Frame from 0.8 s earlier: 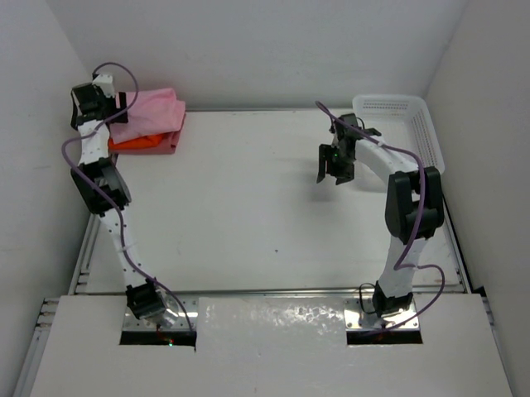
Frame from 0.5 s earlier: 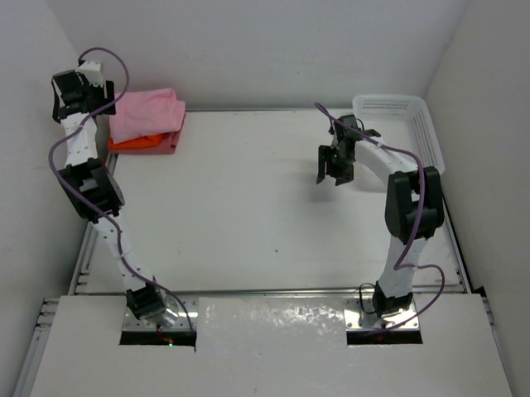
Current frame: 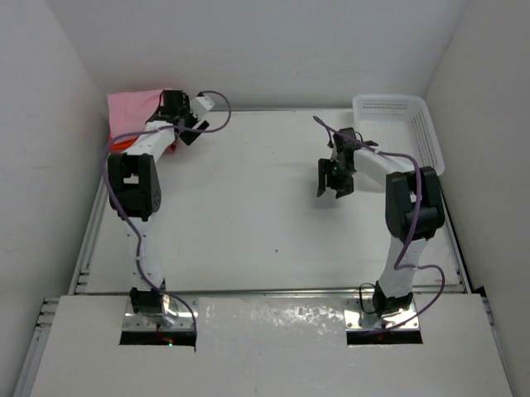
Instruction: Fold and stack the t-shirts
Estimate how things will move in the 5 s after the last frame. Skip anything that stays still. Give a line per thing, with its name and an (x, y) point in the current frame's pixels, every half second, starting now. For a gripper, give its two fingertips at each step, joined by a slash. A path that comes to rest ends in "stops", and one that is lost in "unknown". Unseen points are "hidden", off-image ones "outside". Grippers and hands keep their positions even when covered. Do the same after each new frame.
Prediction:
robot's left gripper: (172, 118)/(189, 135) (166, 121)/(177, 130) (175, 132)/(176, 133) (172, 135)/(173, 137) (171, 117)/(191, 137) (137, 89)/(143, 91) (116, 144)/(122, 144) (115, 110)/(122, 110) (141, 130)/(146, 130) (127, 127)/(146, 129) (92, 125)/(127, 129)
robot's right gripper: (319, 195)/(335, 196) (318, 196)/(335, 197) (318, 196)/(334, 197) (319, 197)/(335, 198) (319, 197)/(336, 198) (321, 196)/(337, 197) (322, 188)/(339, 189) (324, 192)/(341, 194) (324, 195)/(341, 197) (324, 196)/(341, 198) (325, 197)/(346, 196)

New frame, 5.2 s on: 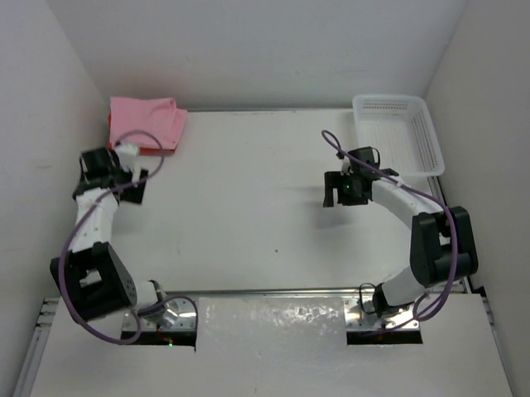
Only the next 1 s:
robot's left gripper: (105, 187)/(138, 195) (121, 235)/(151, 245) (124, 244)/(154, 253)

